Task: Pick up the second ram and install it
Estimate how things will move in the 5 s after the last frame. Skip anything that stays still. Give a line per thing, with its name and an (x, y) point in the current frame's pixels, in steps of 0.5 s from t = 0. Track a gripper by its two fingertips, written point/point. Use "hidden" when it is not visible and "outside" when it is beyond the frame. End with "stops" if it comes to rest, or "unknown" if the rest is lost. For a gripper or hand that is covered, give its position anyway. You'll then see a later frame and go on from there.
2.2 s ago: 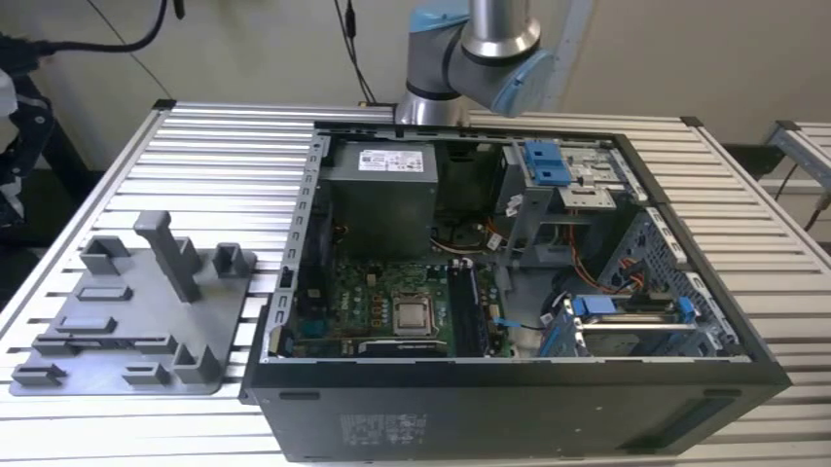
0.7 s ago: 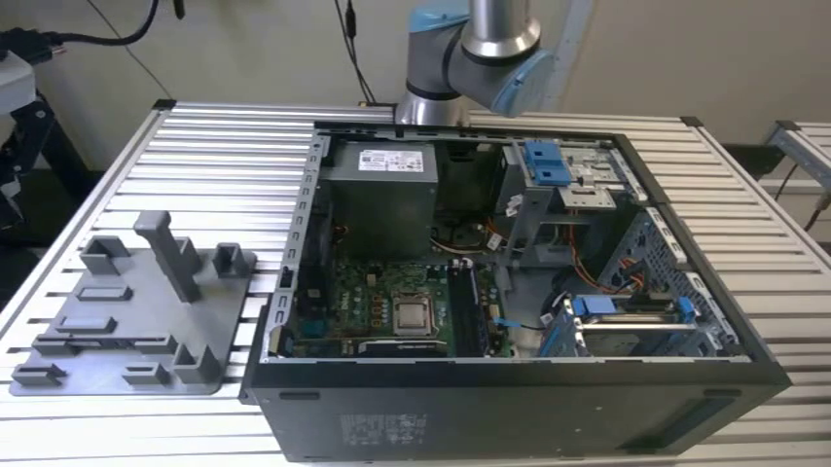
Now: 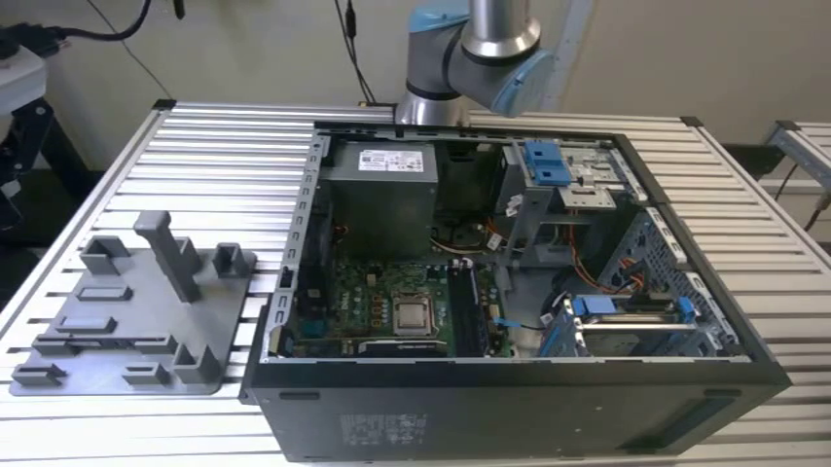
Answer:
gripper: (6, 228)/(5, 229) (5, 229)/(4, 230) (4, 231)/(3, 232) (2, 234)/(1, 234) (1, 235)/(0, 236) (1, 237)/outside (1, 238)/outside (1, 238)/(0, 239) (1, 238)/(0, 239) (1, 238)/(0, 239) (12, 230)/outside

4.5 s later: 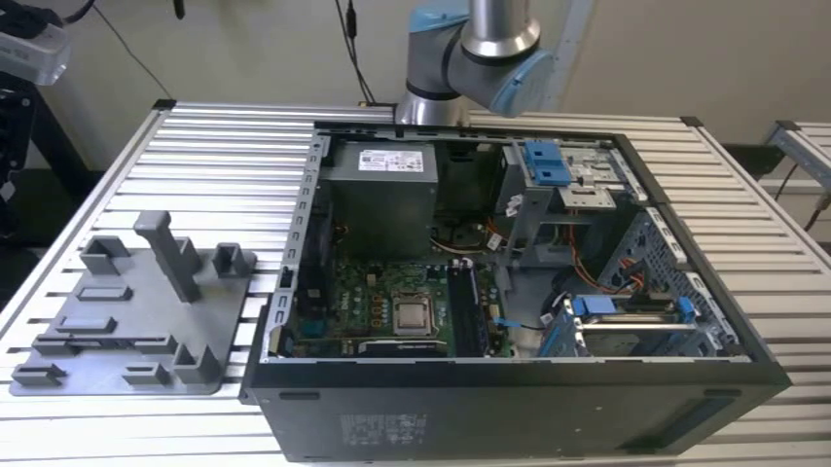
gripper: (1, 238)/(0, 239) (12, 230)/outside (16, 227)/outside (19, 227)/outside (23, 226)/outside (23, 227)/outside (23, 228)/outside (25, 230)/outside (28, 234)/(2, 257) (32, 238)/(5, 261) (35, 241)/(9, 264)

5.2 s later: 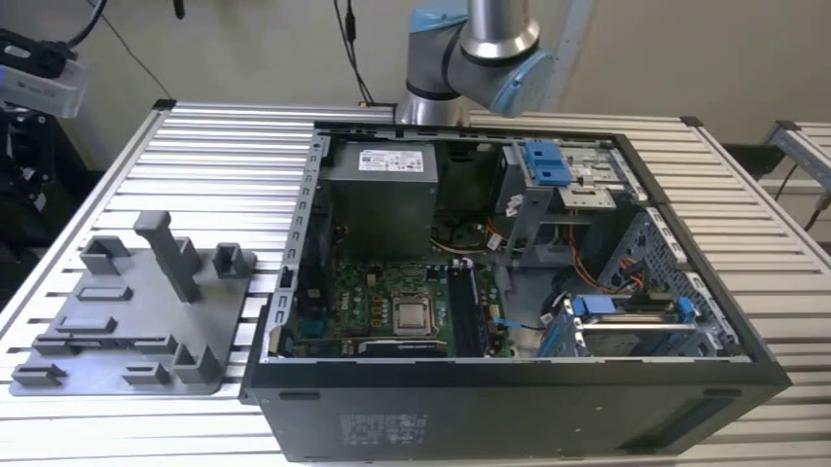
gripper: (36, 243)/(10, 266) (39, 246)/(13, 269) (41, 249)/(16, 272) (44, 252)/(19, 275) (47, 256)/(23, 279) (51, 260)/(27, 283) (54, 264)/(31, 287) (57, 267)/(34, 290) stops

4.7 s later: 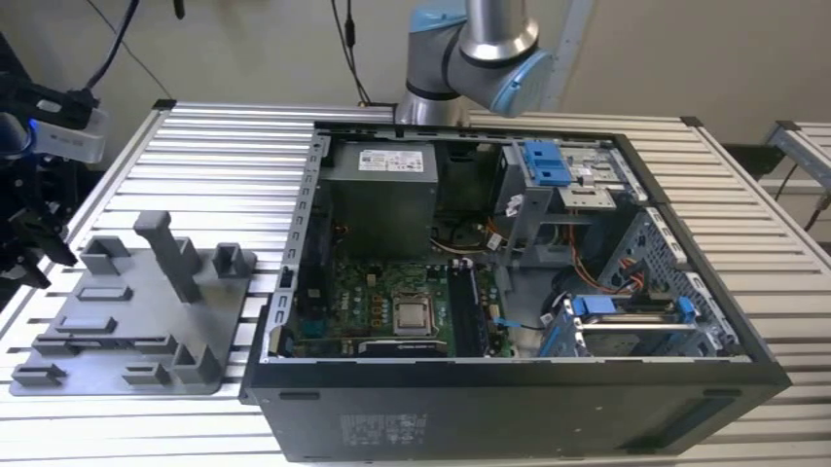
gripper: (59, 270)/(37, 293) (61, 272)/(38, 294) (63, 275)/(41, 297) (65, 278)/(43, 300) (67, 281)/(45, 303) (69, 284)/(48, 306) (71, 286)/(50, 309) (74, 289)/(53, 311) (75, 292)/(54, 314) (76, 294)/(56, 317) (78, 297)/(60, 320)

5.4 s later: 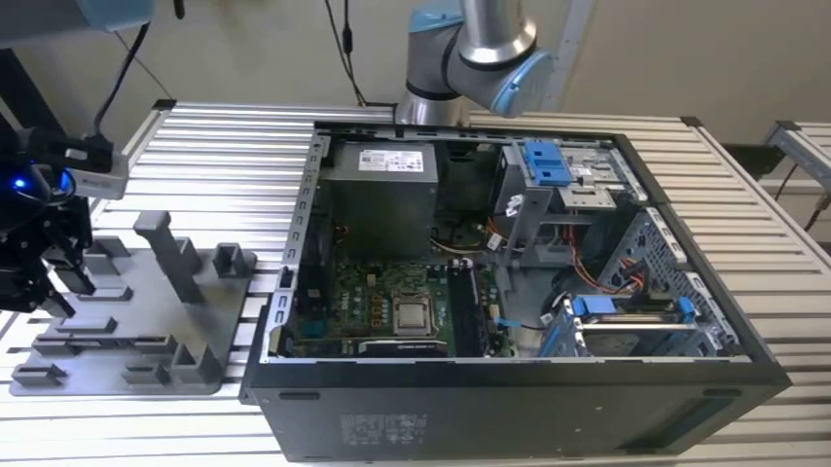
gripper: (79, 300)/(62, 322) (79, 300)/(62, 323) (81, 301)/(64, 324) (83, 304)/(66, 326) (85, 306)/(68, 329) (85, 307)/(69, 330) (86, 308)/(69, 330) (87, 309)/(71, 332) (89, 311)/(73, 334) stops

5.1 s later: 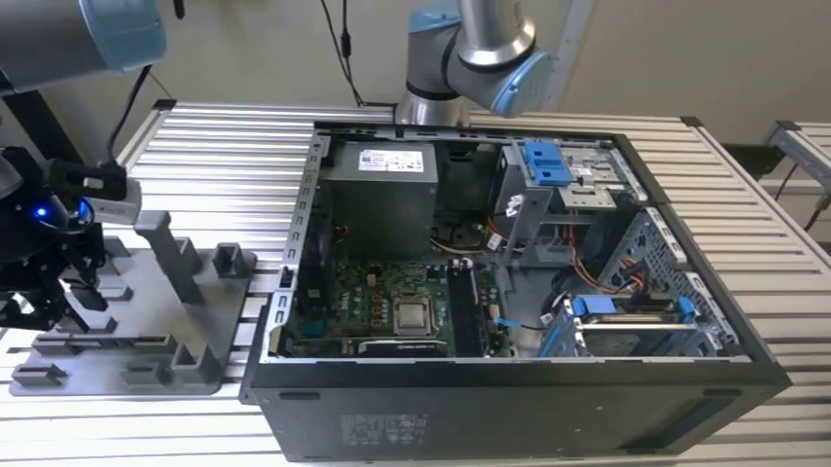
gripper: (92, 316)/(77, 338) (94, 317)/(78, 340) (95, 321)/(79, 343) (95, 325)/(81, 347) (98, 328)/(85, 350) (99, 332)/(87, 354) (100, 334)/(89, 356) (101, 336)/(90, 358) stops

